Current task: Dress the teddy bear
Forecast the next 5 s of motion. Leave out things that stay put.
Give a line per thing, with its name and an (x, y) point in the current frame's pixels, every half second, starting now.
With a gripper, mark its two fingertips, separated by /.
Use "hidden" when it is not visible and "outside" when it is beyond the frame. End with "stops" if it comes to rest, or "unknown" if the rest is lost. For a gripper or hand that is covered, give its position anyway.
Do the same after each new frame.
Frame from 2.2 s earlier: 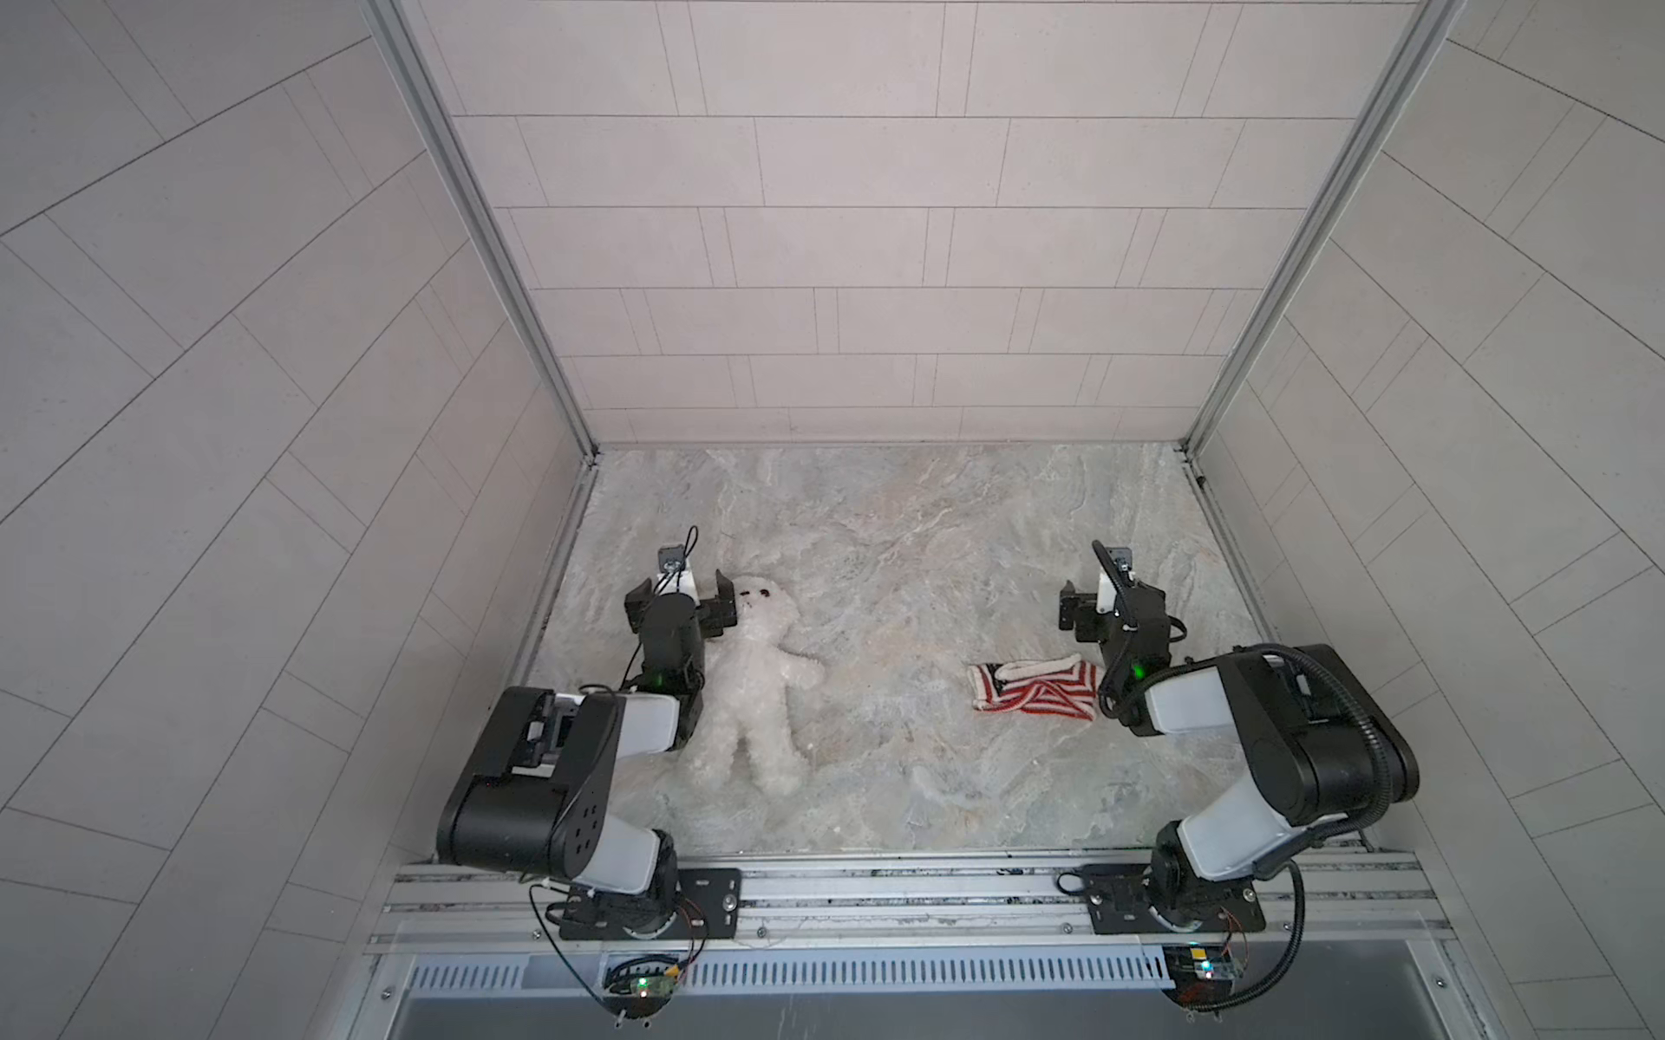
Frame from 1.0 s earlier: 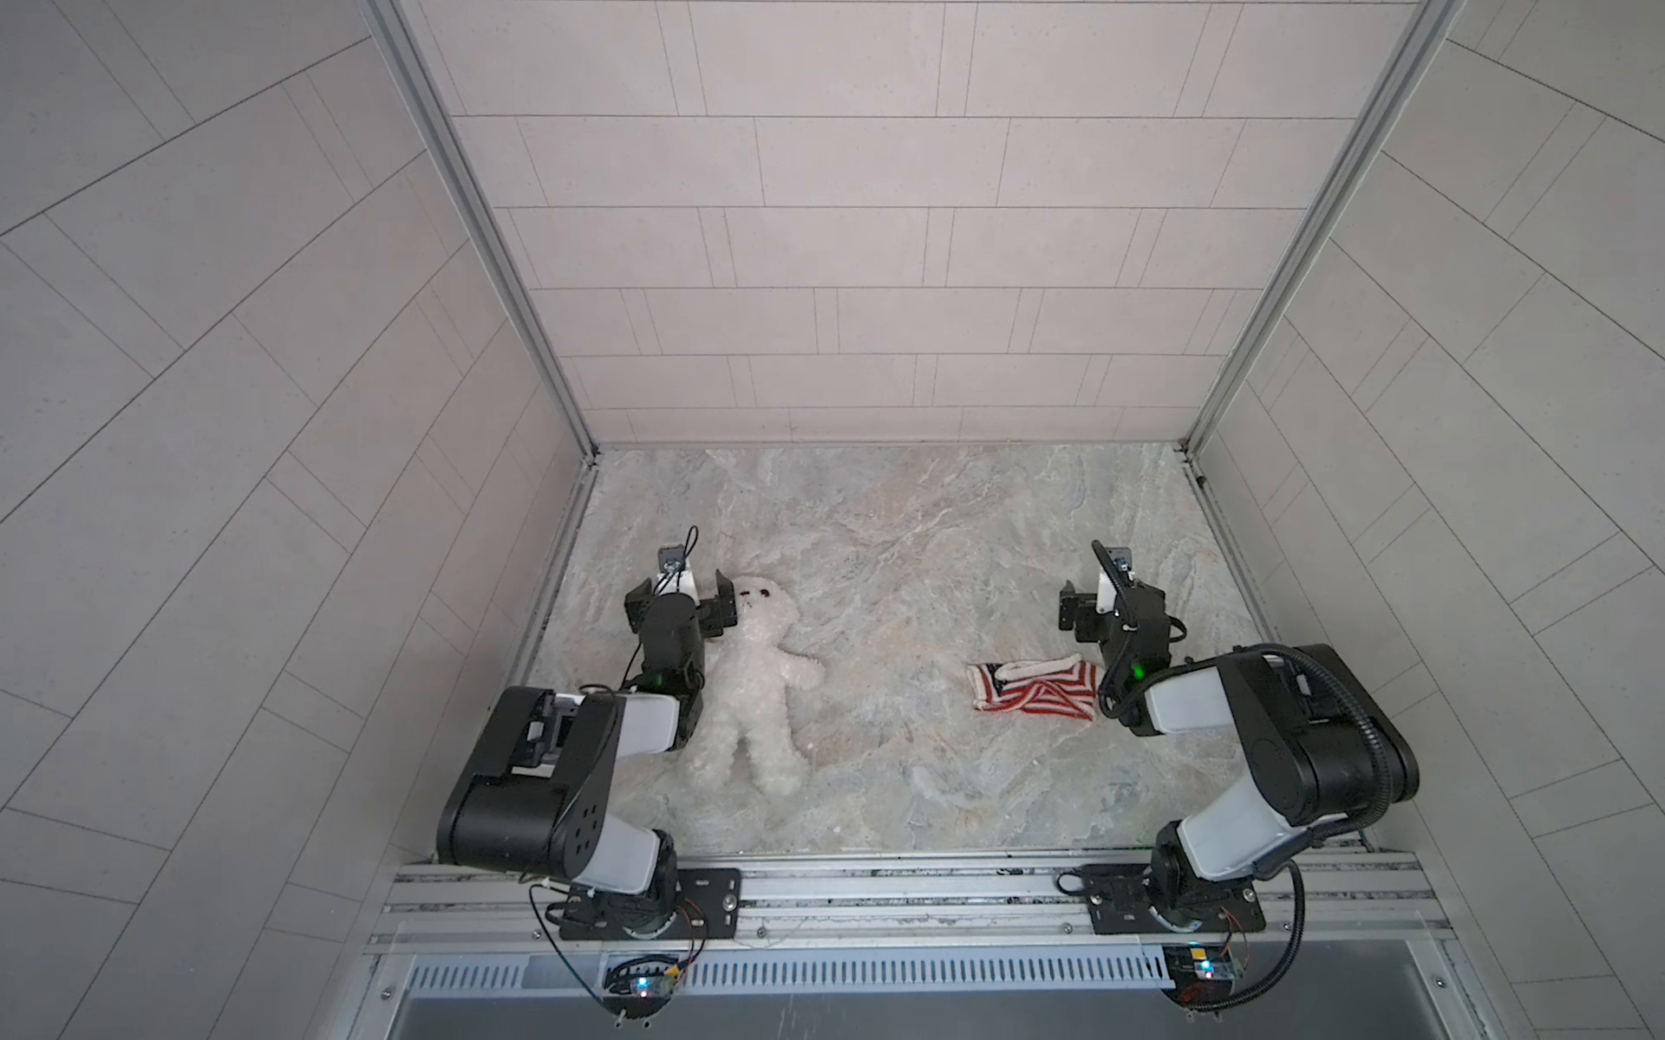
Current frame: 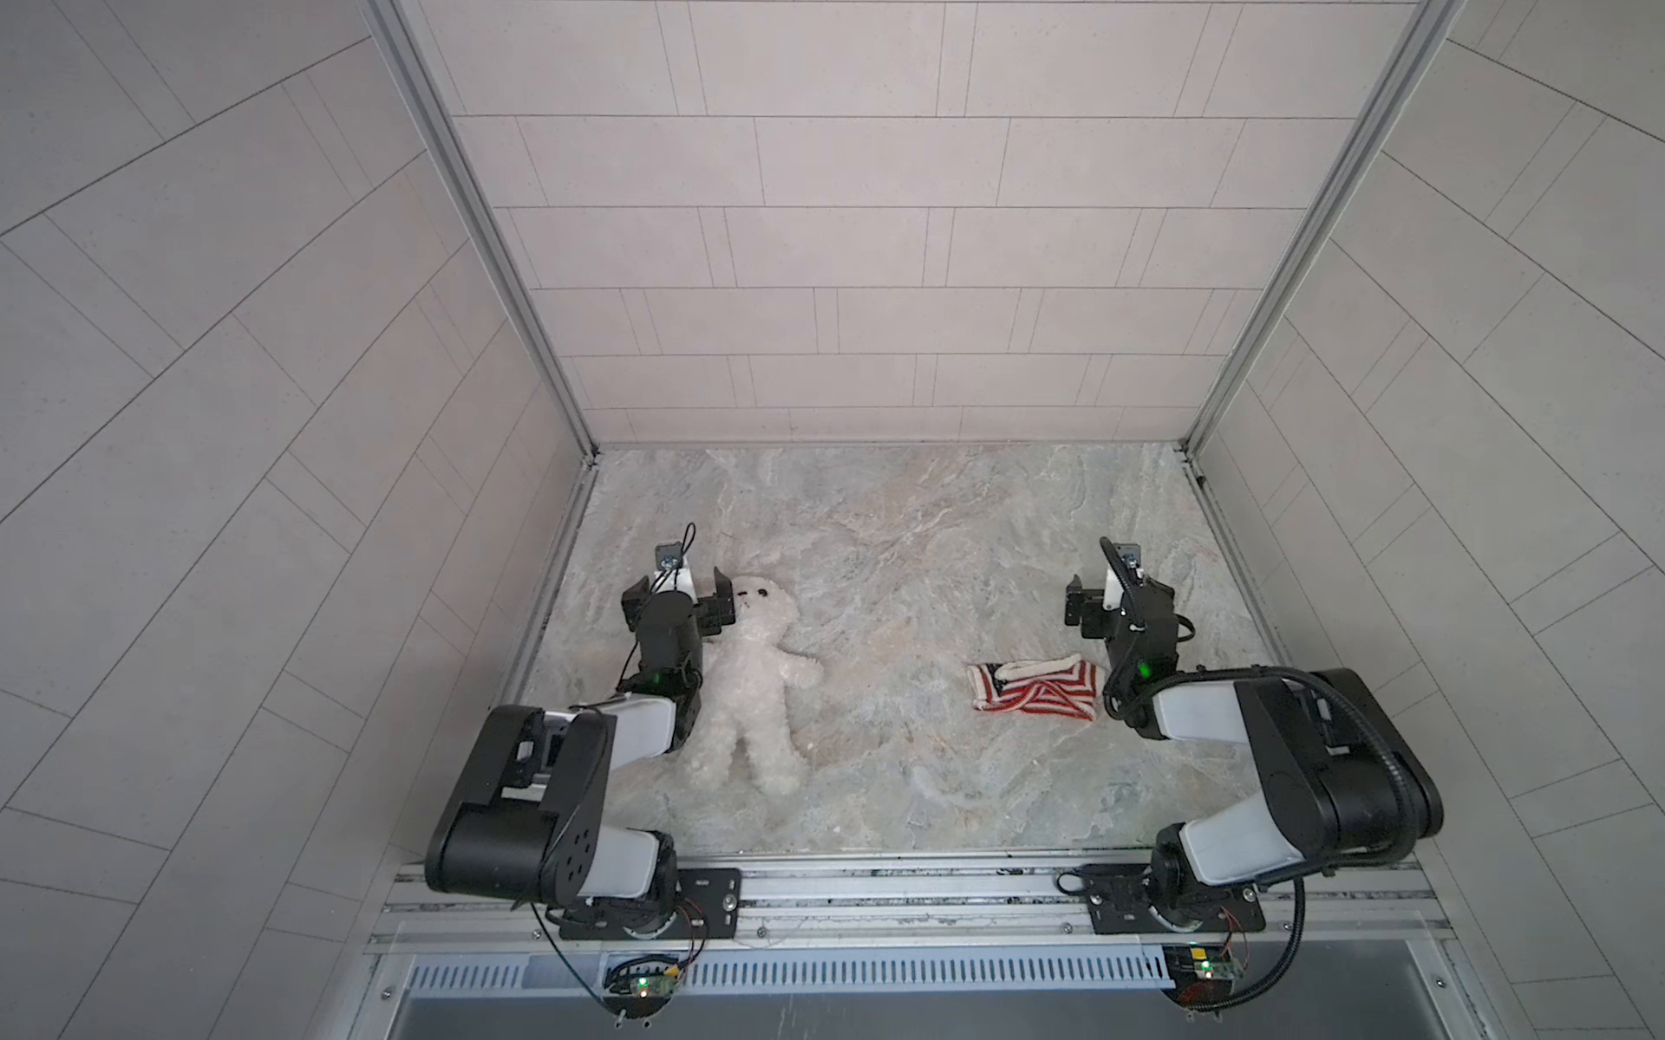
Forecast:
white teddy bear: (747, 684) (747, 684) (747, 684) (746, 683) (745, 681) (752, 678) (759, 675) (776, 684) (800, 703) (809, 711) (809, 712)
red and white striped sweater: (1035, 686) (1035, 686) (1035, 686) (1035, 686) (1035, 686) (1031, 686) (1027, 686) (1009, 676) (983, 659) stops
left gripper: (632, 593)/(723, 580) (664, 591)/(742, 587) (694, 604)/(760, 608) (712, 651)/(771, 660) (722, 664)/(778, 674) (728, 668)/(777, 678) (734, 672)/(776, 682) (752, 681)/(789, 693) (778, 694)/(811, 709) (795, 686)/(835, 699) (800, 677)/(847, 689)
right gripper: (1072, 588)/(1155, 590) (1050, 596)/(1135, 592) (1026, 615)/(1110, 601) (999, 665)/(1072, 636) (983, 694)/(1050, 660) (981, 694)/(1043, 659) (979, 694)/(1036, 658) (969, 678)/(1020, 648) (953, 651)/(999, 631) (964, 640)/(1011, 621) (974, 640)/(1022, 619)

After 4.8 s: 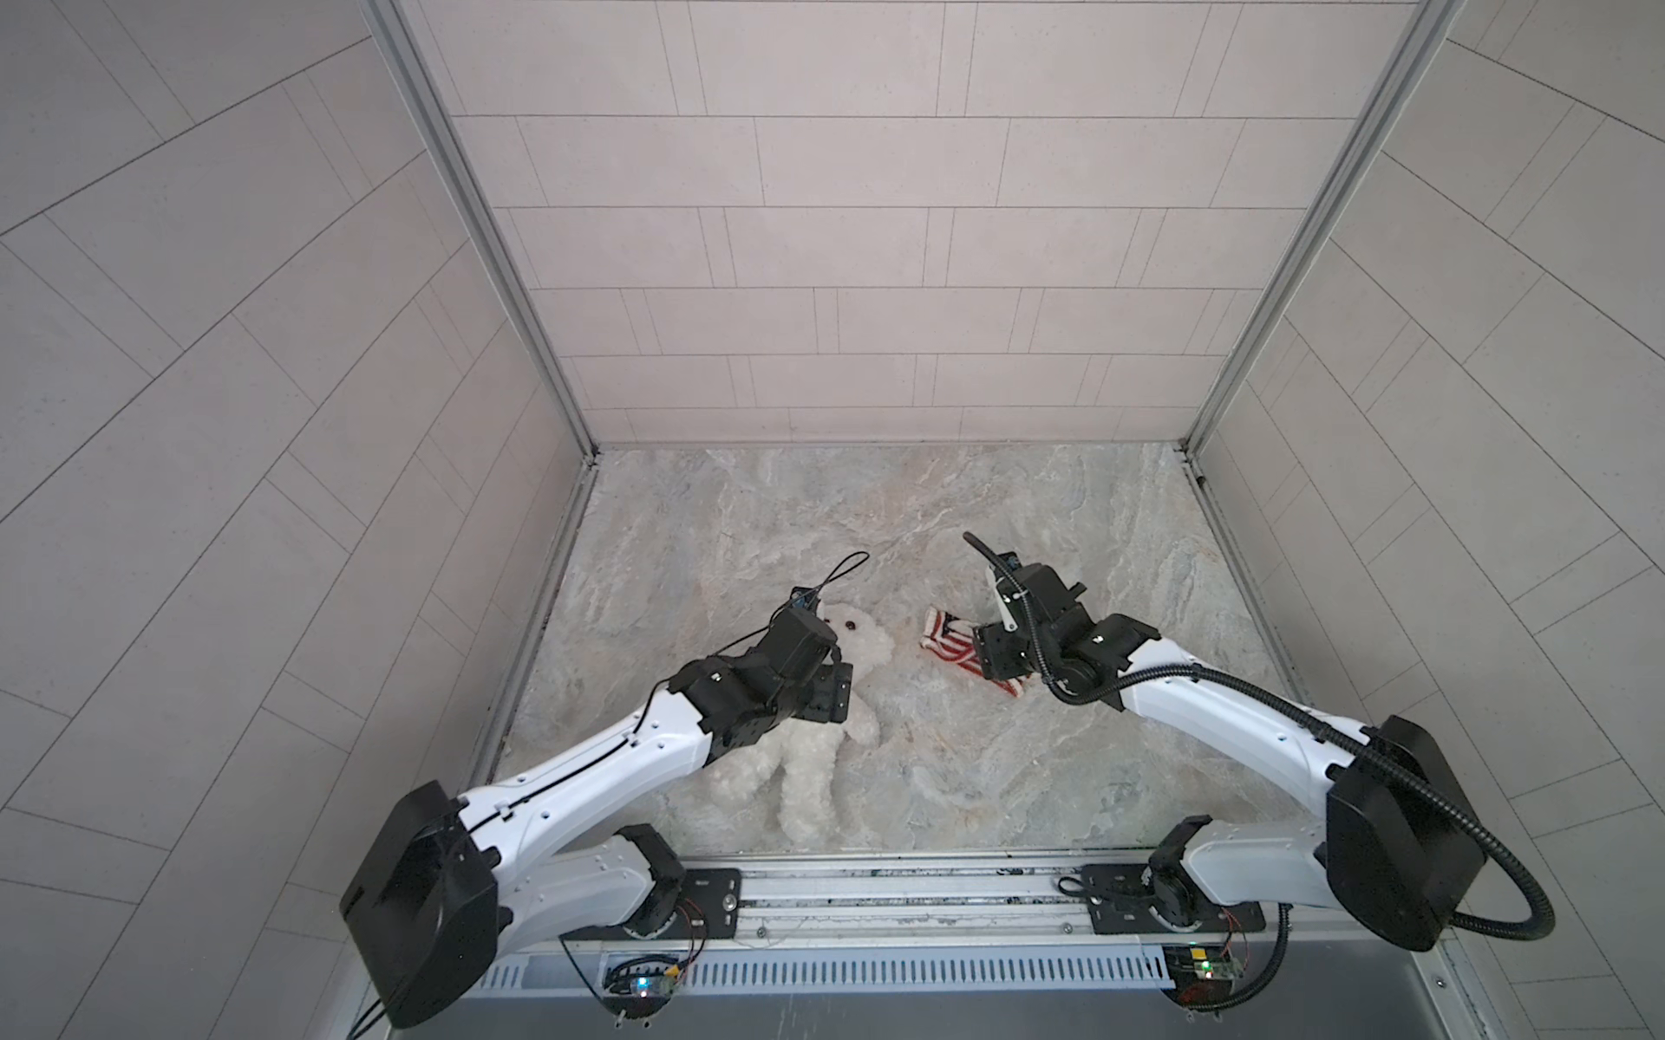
white teddy bear: (809, 712) (809, 712) (809, 712) (811, 711) (823, 718) (843, 737) (863, 757) (879, 771) (884, 772) (879, 754) (879, 743)
left gripper: (801, 673)/(851, 684) (798, 683)/(841, 697) (796, 690)/(834, 706) (797, 692)/(832, 707) (806, 699)/(838, 716) (823, 719)/(851, 738) (841, 738)/(864, 761) (858, 751)/(877, 774) (865, 751)/(883, 774) (861, 734)/(879, 757) (861, 722)/(879, 744)
right gripper: (981, 640)/(1030, 619) (965, 640)/(1011, 619) (955, 642)/(998, 621) (957, 646)/(992, 627) (964, 648)/(987, 634) (973, 650)/(990, 640) (982, 652)/(993, 645) (983, 656)/(991, 651) (978, 661)/(986, 656) (972, 664)/(980, 659) (966, 670)/(974, 662)

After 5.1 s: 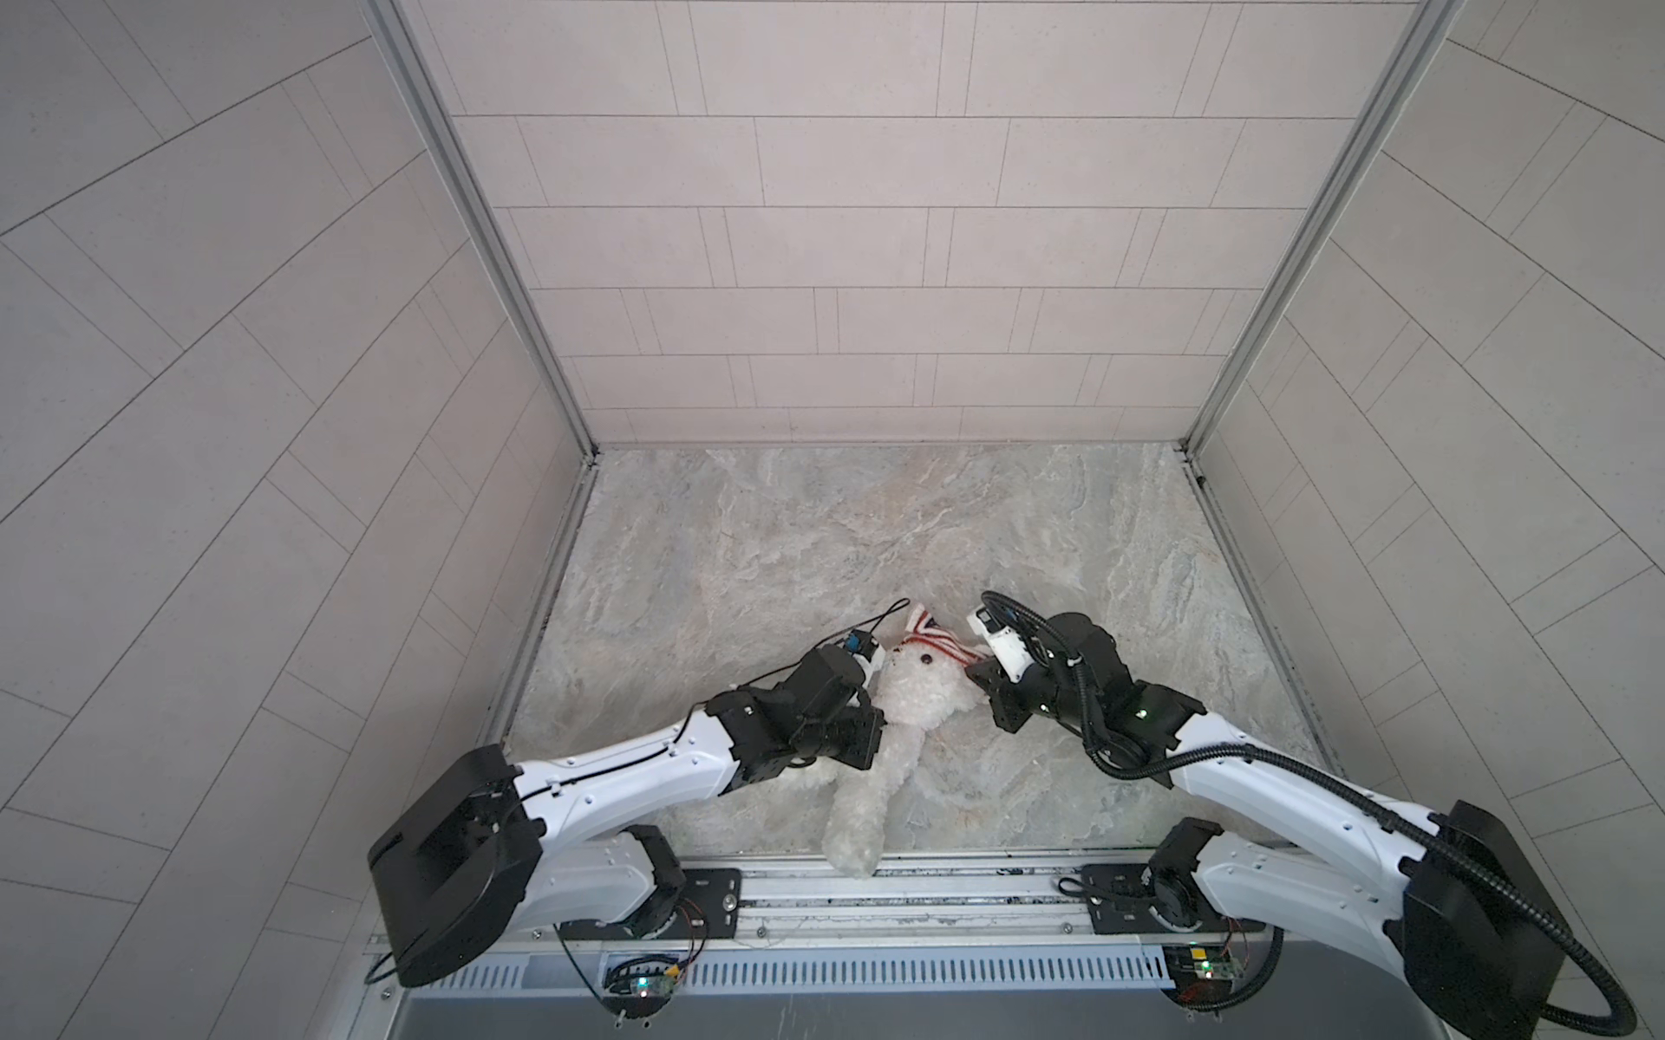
right gripper: (965, 671)/(973, 663) (967, 671)/(975, 663) (956, 671)/(963, 664) (935, 673)/(943, 665) (919, 673)/(927, 665) (932, 669)/(940, 661) (968, 664)/(976, 656) (969, 668)/(976, 660) (970, 673)/(976, 665) (961, 671)/(966, 663) (949, 668)/(954, 660)

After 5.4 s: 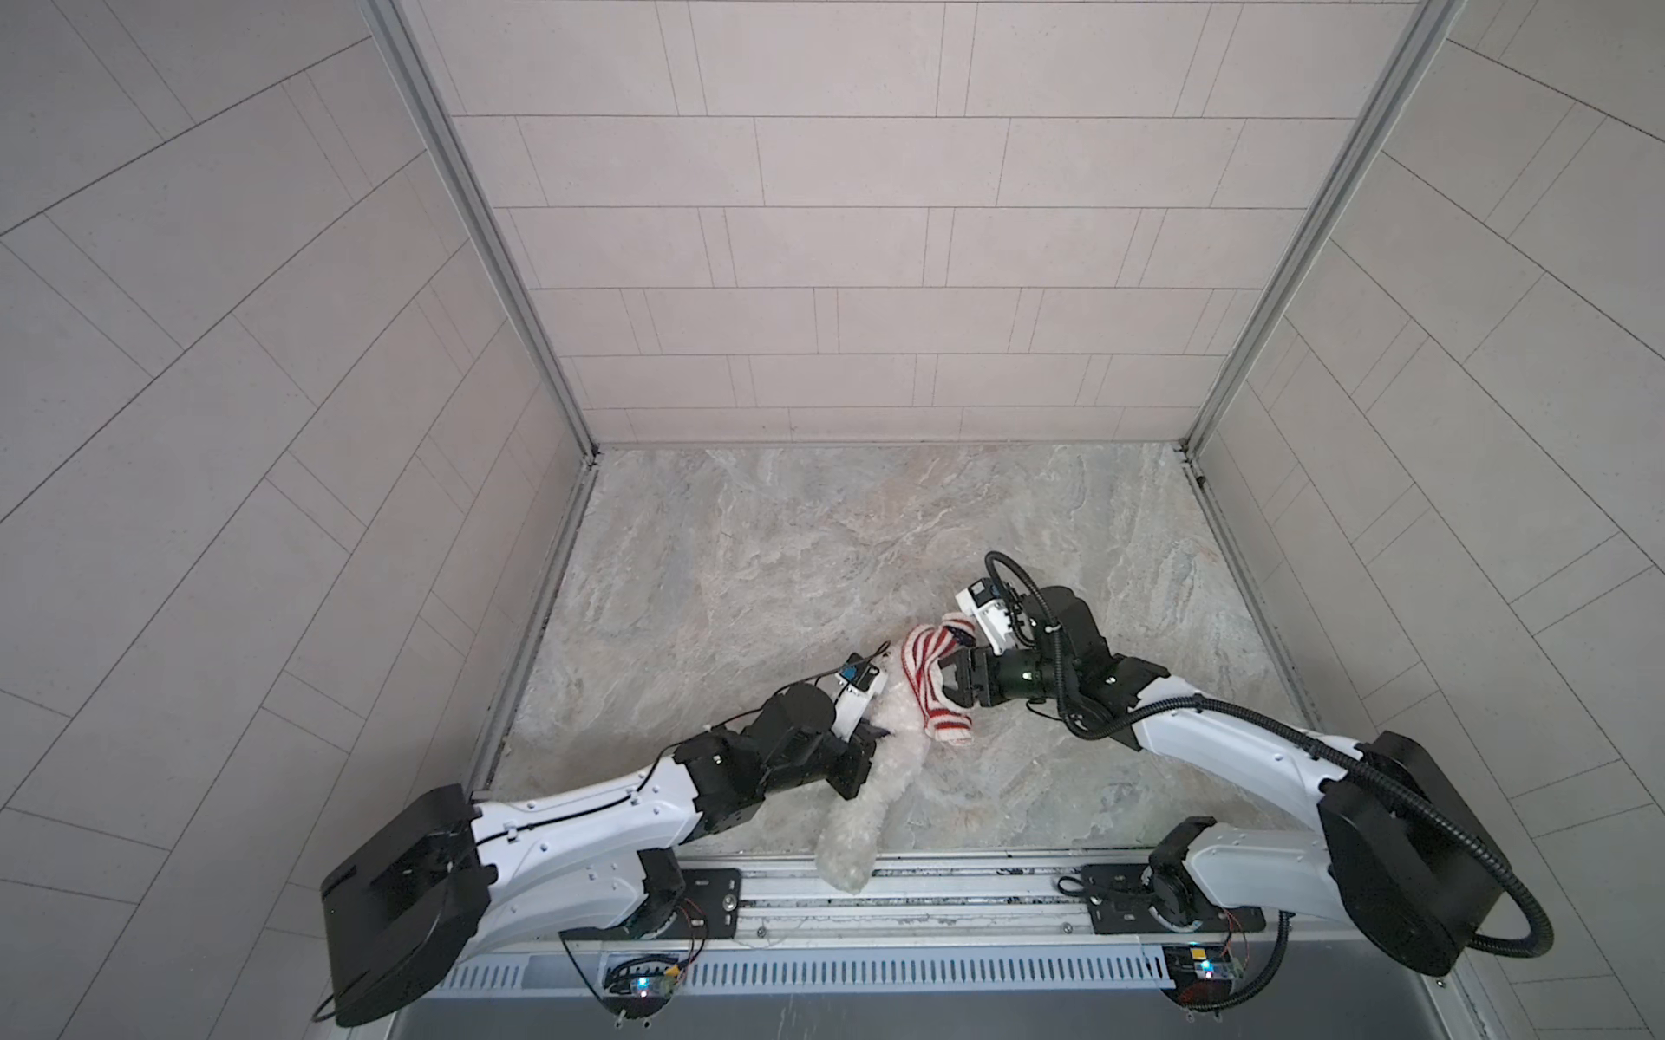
white teddy bear: (882, 744) (893, 730) (904, 715) (918, 675) (911, 686) (904, 706) (903, 713) (905, 713) (909, 712) stops
red and white striped sweater: (942, 679) (946, 666) (950, 653) (956, 628) (939, 640) (928, 661) (924, 673) (923, 673) (913, 668) stops
left gripper: (866, 731)/(874, 754) (867, 722)/(883, 743) (869, 713)/(891, 732) (867, 682)/(875, 695) (887, 634)/(888, 642) (897, 626)/(897, 634) (899, 623)/(899, 631) (889, 620)/(889, 628) (858, 620)/(858, 628) (831, 629)/(831, 637) (833, 647)/(833, 655)
right gripper: (939, 666)/(944, 658) (948, 655)/(953, 647) (957, 644)/(962, 636) (964, 630)/(969, 622) (949, 652)/(952, 642) (938, 677)/(941, 666) (937, 688)/(939, 678) (940, 692)/(942, 681) stops

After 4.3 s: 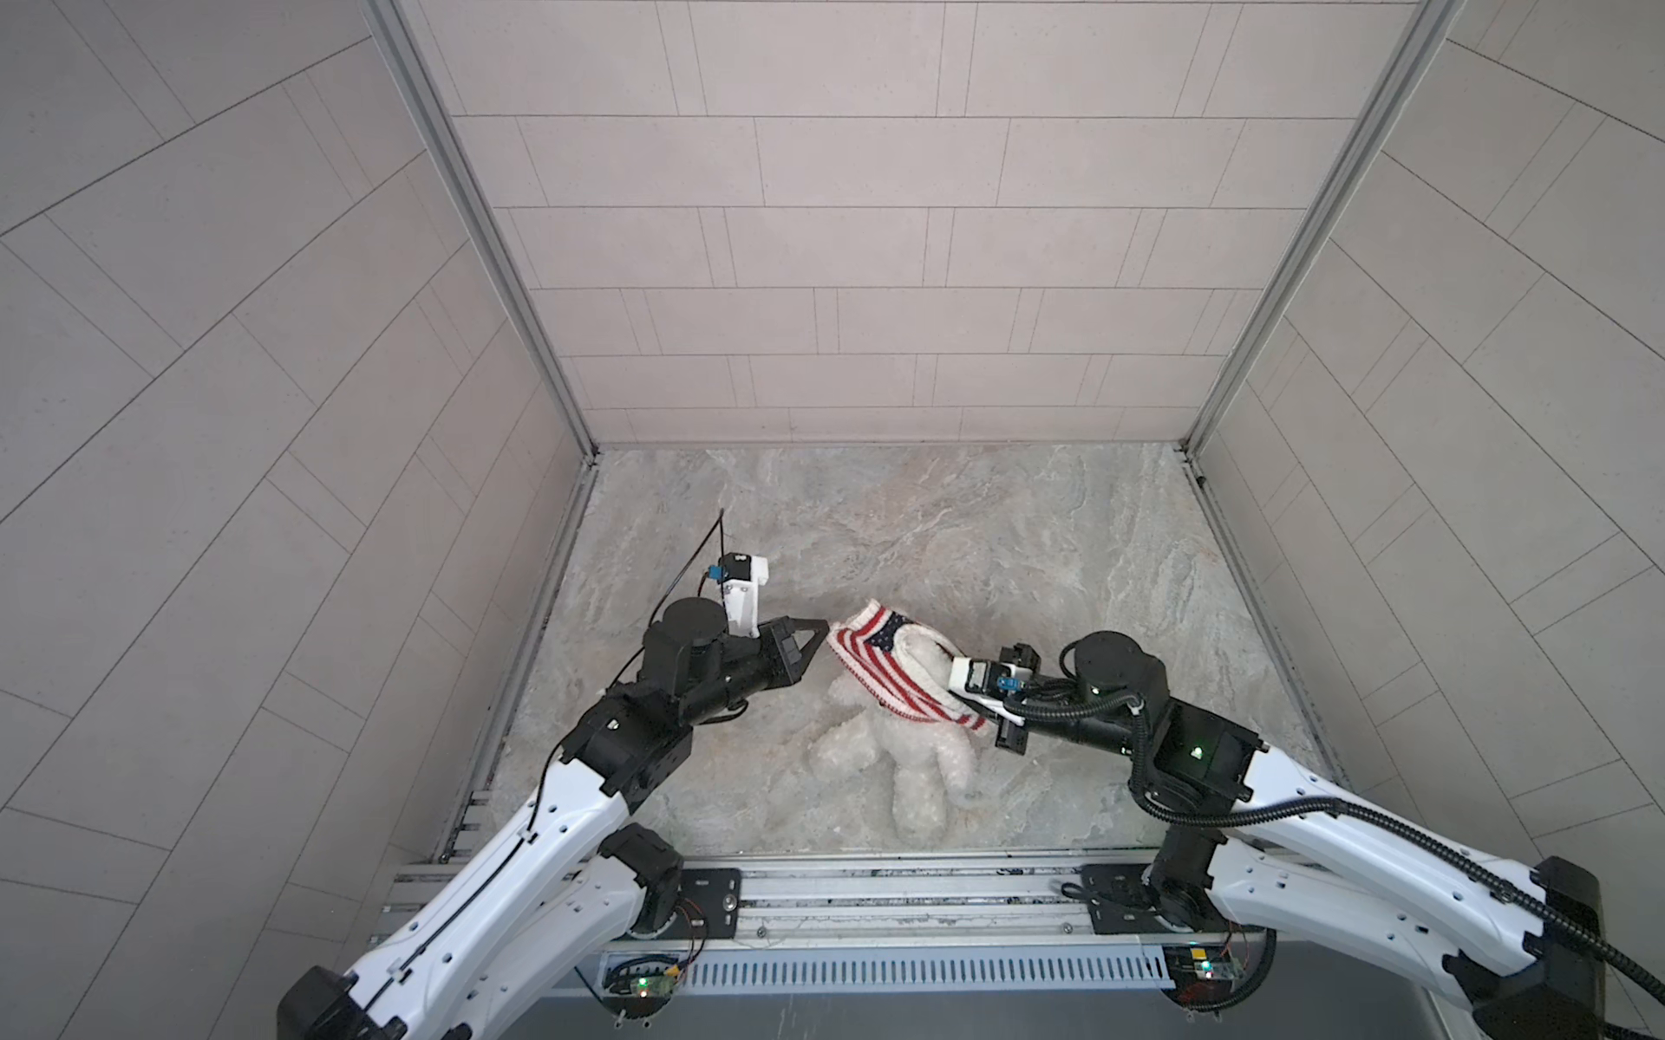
left gripper: (830, 621)/(830, 629) (832, 640)/(832, 648) (834, 658)/(834, 666) (835, 666)/(835, 673) (839, 659)/(841, 669) (843, 651)/(844, 661) (843, 658)/(843, 666) (853, 676)/(856, 689) (822, 657)/(837, 676) (851, 642)/(875, 674) (892, 645)/(915, 684)

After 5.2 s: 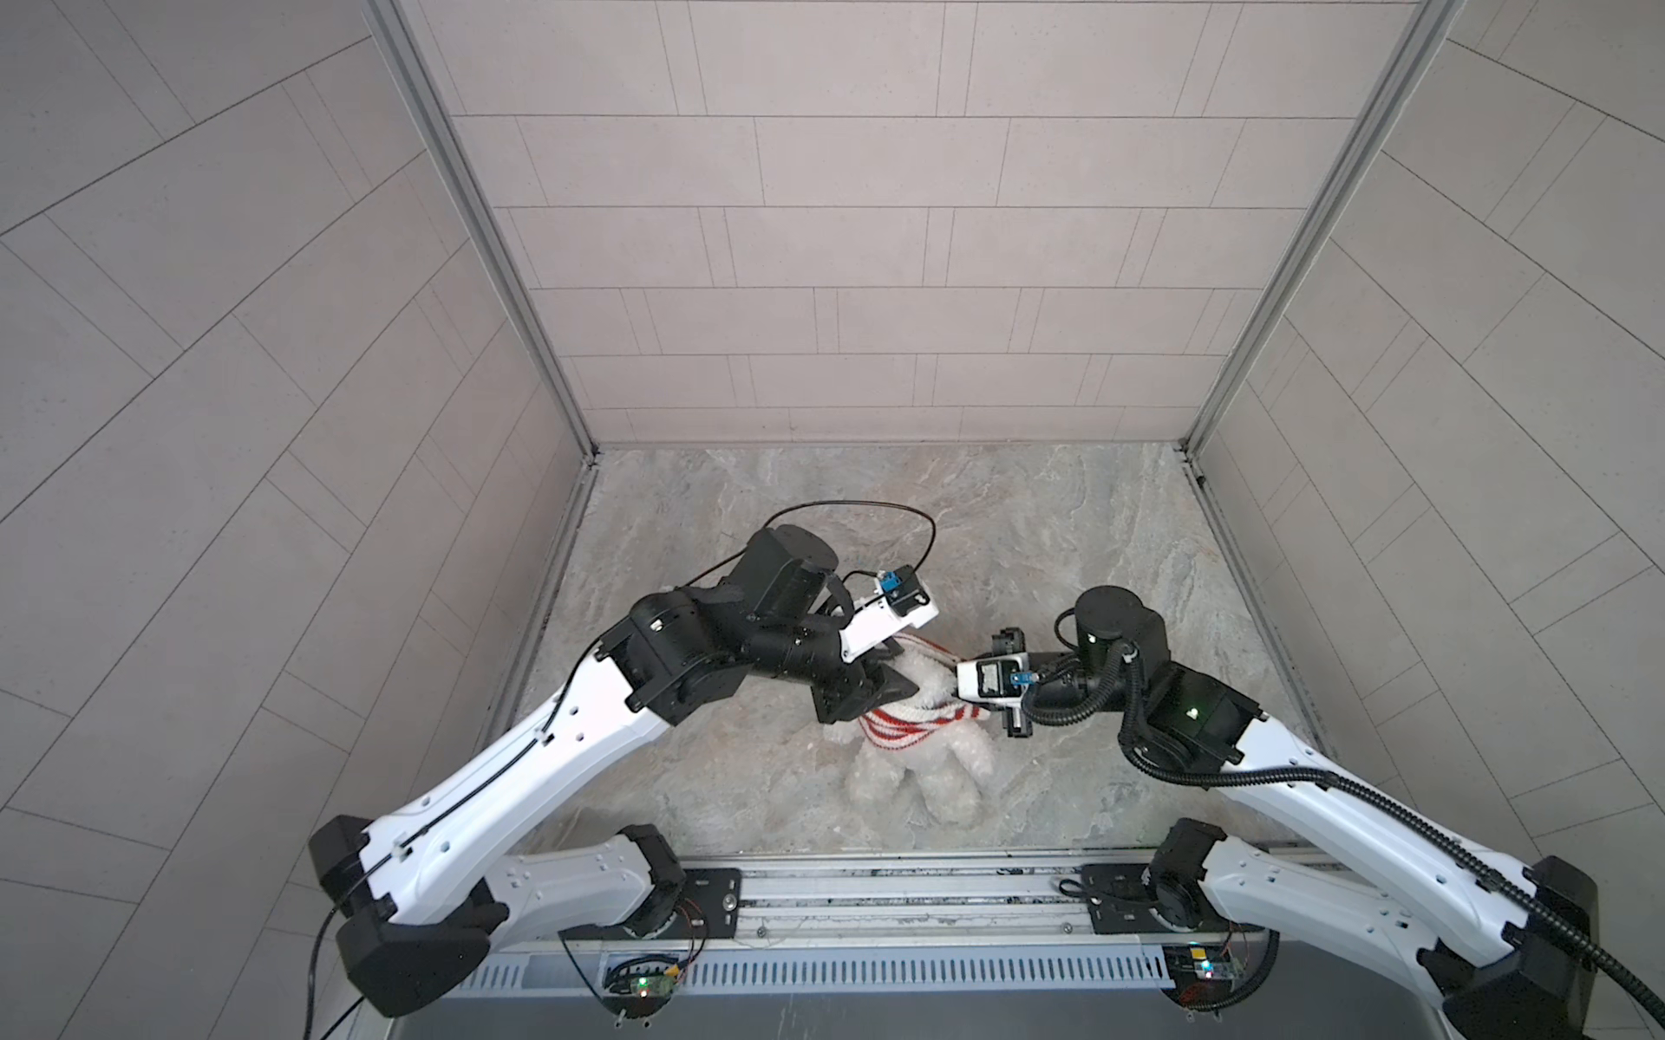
white teddy bear: (918, 715) (916, 715) (916, 715) (887, 690) (873, 679) (873, 679) (876, 679) (881, 681) (886, 681) (890, 671) (890, 660)
red and white striped sweater: (911, 697) (913, 699) (913, 697) (862, 663) (830, 658) (823, 669) (831, 673) (841, 680) (862, 687) (878, 685) (884, 679)
left gripper: (900, 650)/(921, 689) (911, 663)/(931, 697) (916, 666)/(926, 681) (861, 627)/(862, 646) (820, 625)/(818, 648) (807, 642)/(804, 664) (815, 646)/(810, 668) (821, 656)/(816, 672) stops
right gripper: (947, 694)/(950, 686) (944, 697)/(947, 689) (926, 702)/(939, 686) (935, 631)/(957, 605) (912, 650)/(938, 617) (874, 710)/(900, 679) (848, 710)/(872, 685) (866, 714)/(875, 703) (903, 723)/(908, 718) (930, 714)/(936, 708) (944, 697)/(950, 689)

